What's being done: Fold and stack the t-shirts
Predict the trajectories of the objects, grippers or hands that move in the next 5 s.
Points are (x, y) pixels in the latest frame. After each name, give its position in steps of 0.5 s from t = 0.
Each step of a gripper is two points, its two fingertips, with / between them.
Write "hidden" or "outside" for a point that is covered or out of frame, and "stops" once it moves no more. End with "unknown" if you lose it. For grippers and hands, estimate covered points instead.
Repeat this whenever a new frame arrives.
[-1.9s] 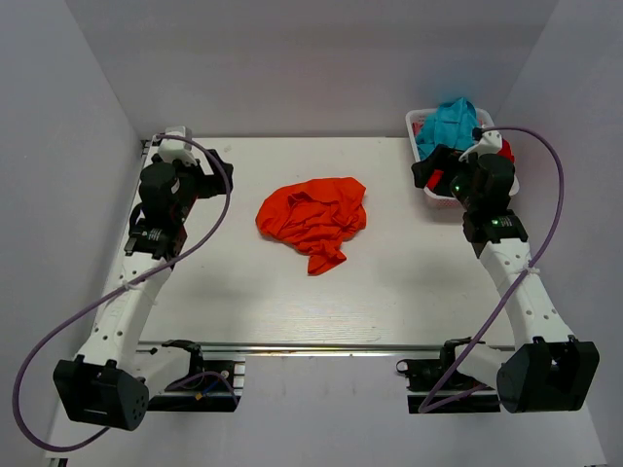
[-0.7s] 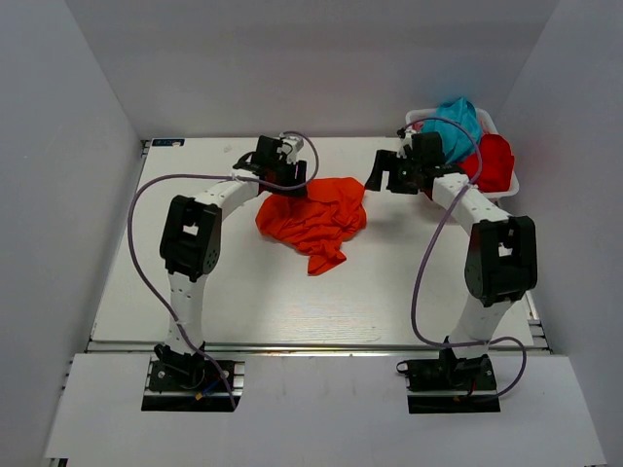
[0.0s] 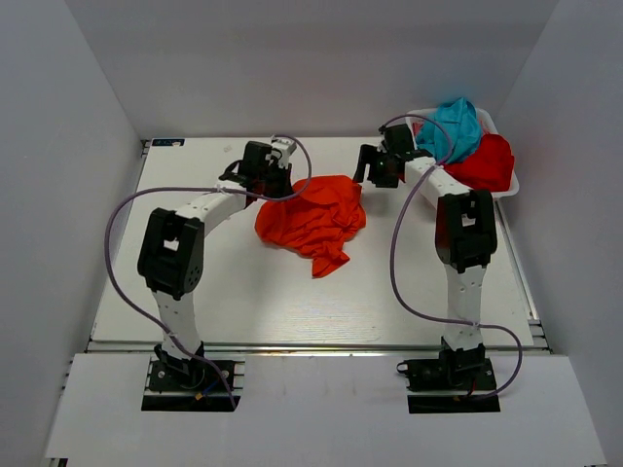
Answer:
orange t-shirt: (314, 218) (314, 217) (321, 187) (335, 131) (357, 128) (347, 189) (342, 227) stops
robot's left gripper: (294, 195)/(294, 195) (293, 186)/(293, 186) (280, 145)/(280, 145) (247, 69)/(247, 69) (206, 47)/(206, 47) (238, 105)/(238, 105) (255, 195)/(255, 195) (256, 178)/(283, 180) (330, 206)/(350, 226) (326, 219)/(339, 232) (334, 217)/(334, 217)
robot's right gripper: (355, 181)/(376, 185) (349, 189)/(349, 189) (360, 135)/(360, 135) (400, 54)/(400, 54) (500, 16)/(500, 16) (406, 80)/(406, 80) (338, 171)/(341, 170) (341, 155)/(366, 151) (402, 203)/(432, 212) (411, 216)/(440, 228) (397, 245)/(427, 251)

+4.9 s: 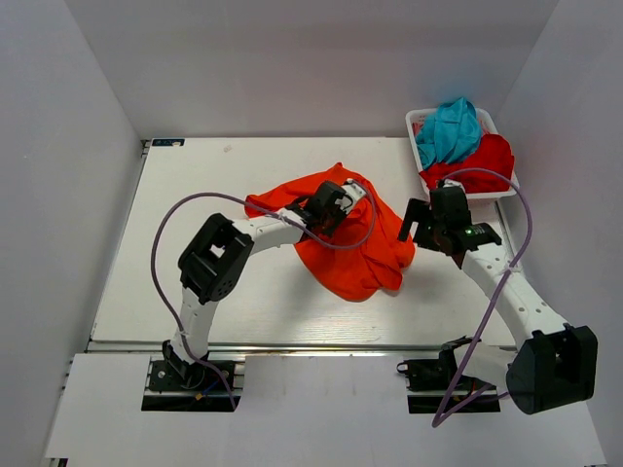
orange t-shirt: (343, 229) (346, 232) (348, 233) (354, 218) (359, 181) (352, 159) (358, 178) (354, 224) (341, 244) (339, 227) (333, 195)
robot's left gripper: (332, 223)/(332, 223) (335, 196)/(335, 196) (324, 204)/(324, 204) (306, 179)/(306, 179) (234, 126)/(234, 126) (179, 90)/(179, 90) (115, 75)/(115, 75) (142, 88)/(142, 88) (238, 174)/(238, 174) (229, 164)/(229, 164) (226, 120)/(226, 120)
robot's right gripper: (401, 234)/(431, 242) (391, 270)/(414, 273) (392, 270)/(392, 270) (400, 199)/(400, 199) (471, 115)/(471, 115) (543, 66)/(543, 66) outside (587, 87)/(587, 87) (422, 145)/(422, 145) (404, 140)/(404, 140) (402, 96)/(402, 96)

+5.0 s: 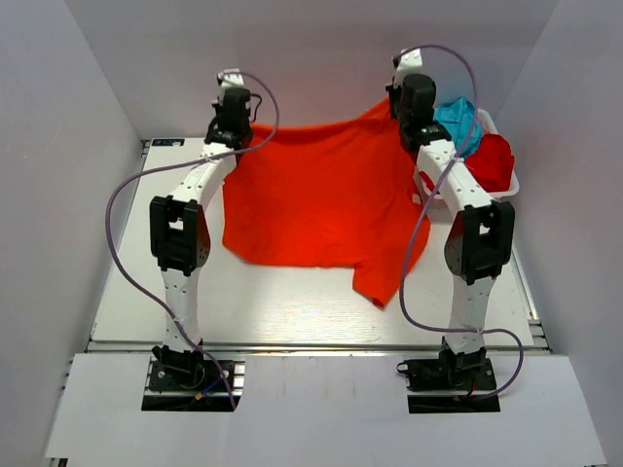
orange t-shirt: (333, 197) (329, 148) (326, 100) (321, 115) (323, 173) (323, 246) (323, 271) (324, 268) (327, 255) (329, 247) (329, 247)
robot's left gripper: (226, 120)/(226, 120) (190, 50)/(190, 50) (191, 61)/(191, 61) (134, 44)/(134, 44) (84, 72)/(84, 72) (144, 139)/(144, 139) (214, 191)/(214, 191) (227, 181)/(227, 181) (224, 171)/(244, 164) (215, 160)/(242, 152) (244, 203)/(271, 198)
robot's right gripper: (402, 96)/(402, 96) (434, 10)/(434, 10) (433, 16)/(433, 16) outside (576, 55)/(576, 55) (507, 134)/(507, 134) (411, 178)/(411, 178) (397, 172)/(397, 172) (374, 140)/(391, 139) (371, 147)/(399, 145) (374, 209)/(401, 210)

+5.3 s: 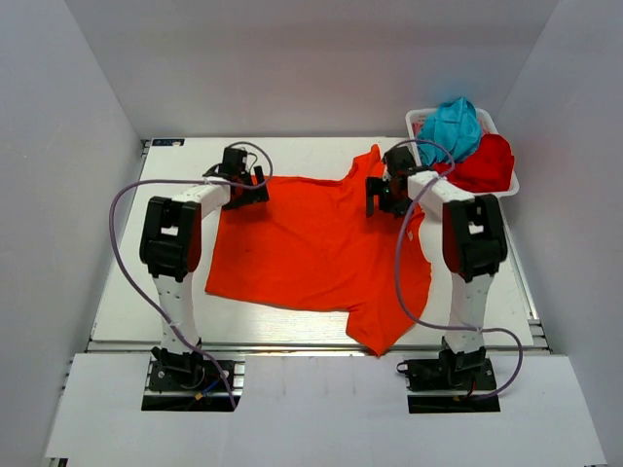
orange t-shirt: (329, 247) (316, 218) (311, 215) (311, 215) (311, 215) (311, 215) (311, 220) (310, 218) (309, 209) (308, 201) (306, 197)
robot's left gripper: (239, 207)/(265, 201) (226, 182)/(250, 173) (207, 195)/(234, 186) (186, 282)/(210, 265) (197, 261)/(199, 259) (199, 259)/(199, 259) (195, 263)/(195, 263) (199, 255)/(199, 255) (199, 219)/(199, 219) (200, 203)/(200, 203) (205, 193)/(205, 193)
robot's right gripper: (368, 216)/(394, 216) (354, 188)/(378, 188) (346, 190)/(371, 182) (349, 235)/(376, 225) (354, 277)/(380, 266) (346, 308)/(361, 297) (364, 312)/(364, 312) (360, 290)/(360, 290) (368, 246)/(368, 246) (371, 214)/(371, 214) (369, 193)/(369, 193)

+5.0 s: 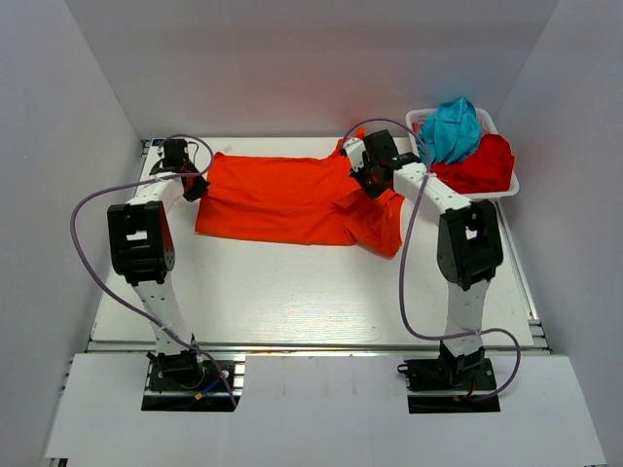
orange t-shirt: (306, 197) (306, 197) (306, 197) (307, 206) (312, 247) (313, 249) (313, 249) (313, 249) (313, 250) (311, 251) (309, 262)
robot's left gripper: (205, 193)/(205, 193) (196, 185)/(218, 170) (217, 199)/(240, 186) (212, 228)/(236, 215) (204, 277)/(230, 261) (189, 228)/(215, 211) (191, 216)/(213, 204) (205, 205)/(205, 205) (208, 207)/(208, 207) (204, 208)/(204, 208) (198, 226)/(198, 226)
robot's right gripper: (369, 193)/(369, 193) (356, 180)/(379, 168) (347, 215)/(371, 211) (364, 223)/(386, 229) (375, 269)/(398, 275) (370, 197)/(396, 198) (353, 161)/(378, 161) (350, 177)/(360, 177) (351, 180)/(351, 180) (358, 186)/(358, 186) (381, 224)/(381, 224)

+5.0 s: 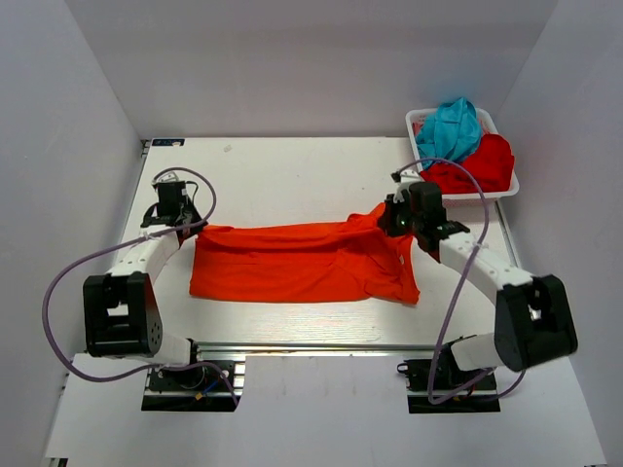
orange t-shirt: (309, 262) (308, 265) (307, 266) (307, 266) (307, 266) (307, 266) (307, 266) (306, 266) (305, 267) (301, 273) (298, 275)
robot's left gripper: (198, 226)/(198, 226) (194, 235)/(194, 235) (171, 267)/(195, 245) (205, 247)/(230, 230) (212, 255)/(237, 241) (211, 256)/(235, 241) (210, 256)/(235, 241) (209, 256)/(234, 241) (208, 257)/(233, 242) (207, 259)/(232, 244) (201, 265)/(227, 249)
robot's right gripper: (379, 222)/(379, 222) (388, 251)/(388, 251) (375, 263)/(401, 262) (349, 250)/(368, 247) (351, 256)/(351, 256) (363, 278)/(363, 278) (347, 252)/(368, 251) (346, 248)/(347, 248) (354, 256)/(354, 256) (351, 285)/(361, 286) (346, 261)/(368, 257)

